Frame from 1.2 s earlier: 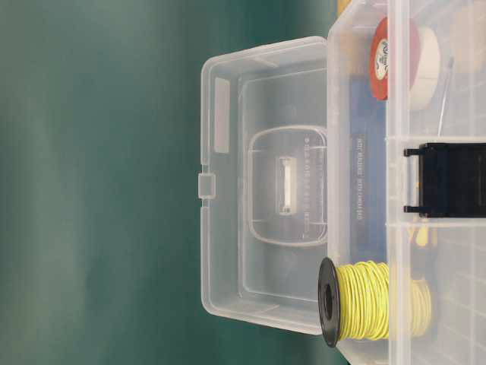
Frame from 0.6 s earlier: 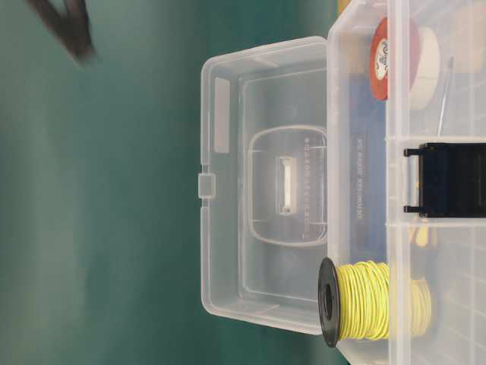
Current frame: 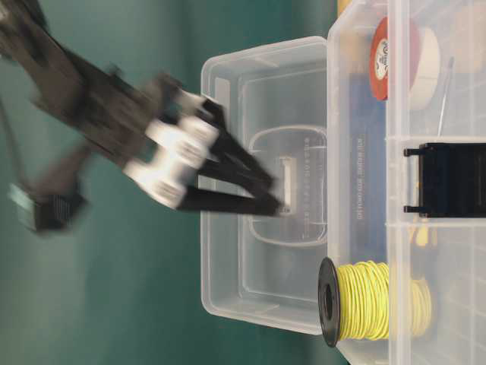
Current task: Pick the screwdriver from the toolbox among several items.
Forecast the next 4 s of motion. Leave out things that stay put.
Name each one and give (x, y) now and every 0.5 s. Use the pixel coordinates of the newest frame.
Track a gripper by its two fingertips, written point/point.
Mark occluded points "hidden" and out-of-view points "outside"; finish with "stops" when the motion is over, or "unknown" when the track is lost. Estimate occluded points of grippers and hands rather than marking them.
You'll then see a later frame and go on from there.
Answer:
black and yellow screwdriver: (429, 204) (429, 204) (431, 202) (288, 174) hidden hidden hidden hidden hidden
robot gripper: (281, 204)/(275, 213) (438, 208)/(418, 234) (437, 221)/(422, 228) (295, 195)/(280, 198) outside outside (462, 211)/(451, 231) outside outside

